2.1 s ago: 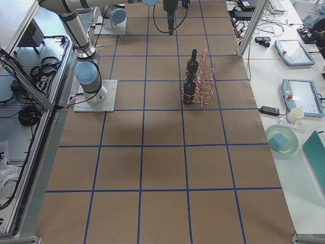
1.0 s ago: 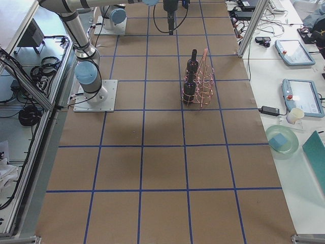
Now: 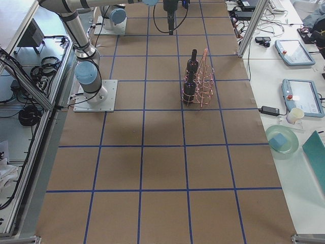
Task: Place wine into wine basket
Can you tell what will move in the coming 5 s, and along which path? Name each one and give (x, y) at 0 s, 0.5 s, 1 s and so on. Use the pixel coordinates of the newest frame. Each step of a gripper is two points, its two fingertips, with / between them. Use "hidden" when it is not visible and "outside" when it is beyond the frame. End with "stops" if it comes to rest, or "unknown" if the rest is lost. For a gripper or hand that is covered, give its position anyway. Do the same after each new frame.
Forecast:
dark wine bottle: hidden hidden hidden (185, 6) (178, 14) (170, 22) (170, 23) (171, 23) (169, 24) (168, 25) (167, 26)
robot's left gripper: outside outside outside outside (182, 1)/(183, 3) (172, 9)/(173, 12) (170, 11)/(171, 13) (171, 11)/(172, 13) (170, 11)/(171, 14) (168, 12)/(169, 15) (167, 14)/(168, 16)

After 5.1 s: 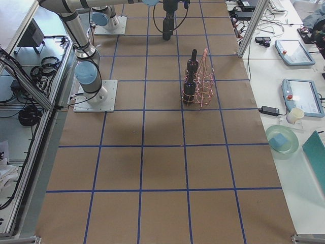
robot's left gripper: (167, 14)/(168, 16) (167, 10)/(168, 16) outside/(176, 3) outside outside outside outside outside outside stops
robot's right gripper: (171, 26)/(171, 35) (171, 26)/(171, 35) (171, 26)/(171, 35) (171, 26)/(171, 35) (171, 26)/(171, 35) (171, 26)/(171, 35) (171, 26)/(172, 35) (174, 21)/(174, 30) (175, 10)/(174, 18) (169, 4)/(167, 12) (166, 2)/(163, 9)

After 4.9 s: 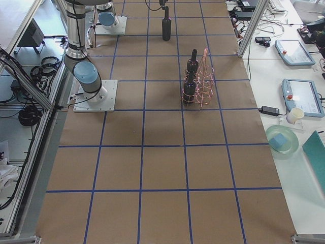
dark wine bottle: (167, 26) (167, 26) (167, 26) (167, 26) (167, 26) (167, 26) (167, 28) (169, 36) (171, 44) (178, 50) (184, 57)
robot's right gripper: (166, 2)/(164, 9) (167, 2)/(164, 10) (168, 4)/(165, 12) (169, 7)/(167, 14) (169, 9)/(167, 15) (168, 12)/(167, 14) (169, 10)/(168, 13) (172, 14)/(172, 17) (175, 27)/(176, 30) (180, 38)/(181, 41) (186, 39)/(187, 43)

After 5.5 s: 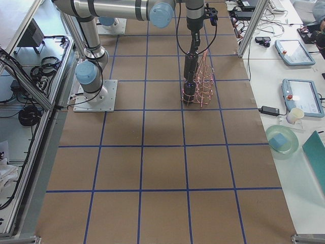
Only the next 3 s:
dark wine bottle: (191, 63) (192, 66) (193, 69) (194, 72) (193, 75) stops
robot's right gripper: (195, 45)/(196, 49) (198, 49)/(199, 54) (198, 53)/(199, 57) (199, 59)/(200, 63) (198, 57)/(201, 66) (190, 35)/(194, 46) (180, 21)/(182, 32)

